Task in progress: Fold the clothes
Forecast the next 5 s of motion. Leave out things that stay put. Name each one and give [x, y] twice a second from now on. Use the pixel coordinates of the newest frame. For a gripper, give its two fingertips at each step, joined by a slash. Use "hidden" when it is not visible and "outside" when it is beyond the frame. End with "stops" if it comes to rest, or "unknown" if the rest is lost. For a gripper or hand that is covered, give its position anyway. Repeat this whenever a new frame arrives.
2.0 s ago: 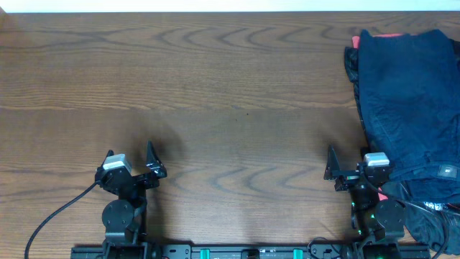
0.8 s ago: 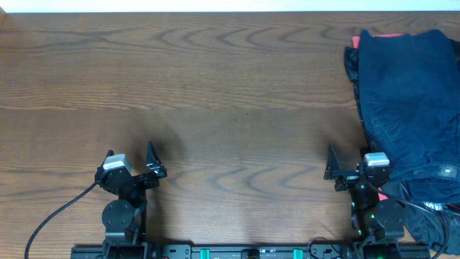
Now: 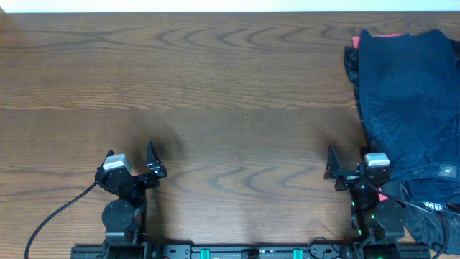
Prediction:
navy blue shorts: [413, 108] [413, 108] [413, 108] [413, 108] [413, 108] [413, 108] [413, 108] [397, 108] [331, 105] [300, 108] [300, 108]
robot's left gripper: [113, 151]/[149, 143] [116, 152]/[152, 145] [117, 150]/[155, 143] [135, 148]/[170, 144] [135, 146]/[170, 141] [135, 145]/[170, 141] [135, 144]/[170, 140] [135, 144]/[170, 140] [135, 143]/[171, 139] [149, 143]/[182, 140] [198, 157]/[226, 149]
robot's right gripper: [331, 145]/[371, 142] [331, 146]/[370, 142] [336, 129]/[377, 128] [343, 108]/[381, 110] [352, 112]/[376, 112] [367, 113]/[376, 114] [376, 113]/[376, 113] [325, 112]/[325, 112] [232, 102]/[232, 101] [259, 93]/[282, 86] [338, 95]/[364, 96]

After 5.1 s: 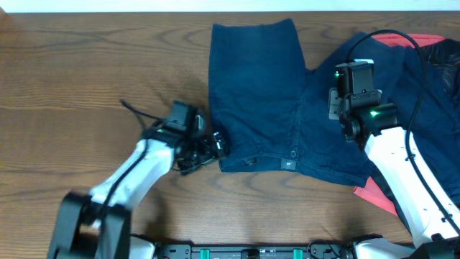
navy blue shorts: [300, 108] [286, 111] [235, 117] [216, 119] [214, 119] [212, 117] [205, 112] [195, 105] [190, 101] stops
robot's left gripper: [203, 165]/[230, 153] [221, 168]/[222, 167] [111, 126]/[133, 106] [181, 182]/[208, 165] [195, 198]/[213, 187] [204, 197]/[204, 196] [153, 145]/[153, 145] [143, 186]/[169, 162] [146, 191]/[168, 169] [145, 185]/[159, 171] [138, 184]/[148, 171]
robot's right gripper: [341, 97]/[367, 99] [343, 101]/[368, 102] [336, 103]/[360, 104] [331, 130]/[357, 133] [328, 131]/[353, 135] [328, 135]/[353, 138] [324, 132]/[348, 136] [293, 132]/[319, 145] [267, 145]/[285, 162] [272, 147]/[287, 166] [273, 147]/[287, 165]

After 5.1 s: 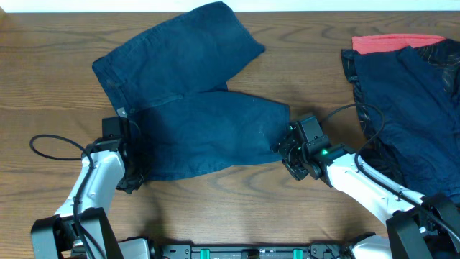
navy blue shorts: [190, 101] [188, 103] [190, 103] [198, 105] [218, 112] [216, 99] [208, 103] [206, 104] [206, 104] [206, 104] [212, 112]
robot's left gripper: [139, 179]/[144, 172] [142, 181]/[142, 180] [143, 189]/[144, 188] [170, 190]/[170, 189] [175, 188]/[175, 188] [150, 152]/[150, 152] [137, 133]/[138, 132] [126, 141]/[136, 120] [121, 115]/[134, 102] [140, 115]/[152, 108] [139, 126]/[150, 118]
robot's right gripper: [273, 147]/[287, 164] [275, 147]/[288, 164] [283, 150]/[283, 150] [318, 115]/[318, 115] [333, 81]/[333, 81] [268, 17]/[268, 17] [255, 32]/[255, 32] [236, 29]/[264, 20] [292, 54]/[321, 59] [260, 81]/[280, 86] [278, 103]/[278, 103]

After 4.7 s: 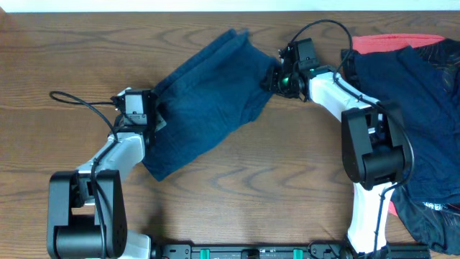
navy blue shorts: [206, 104] [216, 118] [228, 127] [243, 127] [241, 130] [236, 134] [229, 137] [214, 138] [208, 139] [212, 137] [220, 133]
robot's left gripper: [139, 123]/[151, 115] [150, 124]/[162, 117] [149, 124]/[175, 110] [148, 158]/[174, 139] [167, 170]/[188, 151] [176, 174]/[177, 174] [165, 147]/[166, 146] [162, 139]/[163, 138] [154, 136]/[155, 135] [153, 134]/[154, 134] [173, 123]/[174, 122]
robot's right gripper: [263, 84]/[271, 87] [293, 111]/[293, 111] [307, 127]/[308, 127] [311, 100]/[341, 113] [312, 100]/[343, 111] [311, 101]/[311, 101] [249, 126]/[249, 126] [201, 154]/[201, 154] [207, 141]/[208, 140] [266, 117]/[266, 117] [267, 130]/[267, 130]

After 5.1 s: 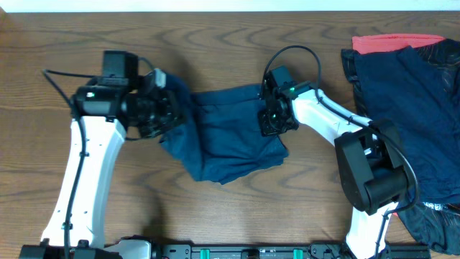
navy blue shorts: [221, 132] [237, 133] [239, 133] [239, 134] [243, 136] [244, 137] [241, 138] [237, 142] [240, 140] [242, 139] [239, 134]
robot's left gripper: [185, 118]/[186, 118] [229, 124]/[229, 124] [242, 118]/[243, 117] [244, 119]/[256, 113] [221, 99]/[237, 93] [199, 79]/[216, 76] [199, 116]/[214, 113] [187, 160]/[205, 157] [185, 111]/[217, 108] [195, 116]/[223, 120] [220, 121]/[221, 121]
robot's right gripper: [267, 131]/[267, 131] [264, 134]/[264, 134] [264, 136]/[264, 136] [266, 139]/[266, 139] [307, 99]/[308, 99] [267, 131]/[267, 131] [271, 163]/[274, 162] [282, 127]/[289, 127] [281, 102]/[302, 101] [292, 105]/[316, 104] [295, 106]/[320, 105]

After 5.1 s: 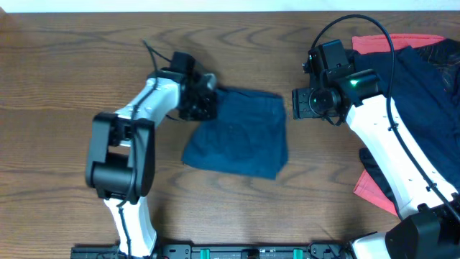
navy blue shorts: [238, 133] [148, 82] [102, 88] [99, 93] [95, 92] stops
robot's left gripper: [213, 115]/[213, 115] [88, 79]/[88, 79] [71, 110]/[76, 101] [54, 109]/[72, 79] [169, 93]/[202, 90] [153, 100]/[194, 103] [129, 141]/[172, 145] stops
robot's right gripper: [295, 107]/[320, 105] [297, 109]/[321, 108] [297, 110]/[321, 108] [295, 104]/[320, 103] [301, 83]/[338, 83] [333, 82]/[379, 83] [343, 136]/[388, 137] [343, 166]/[387, 167] [350, 150]/[396, 150] [349, 142]/[396, 141] [337, 145]/[379, 142]

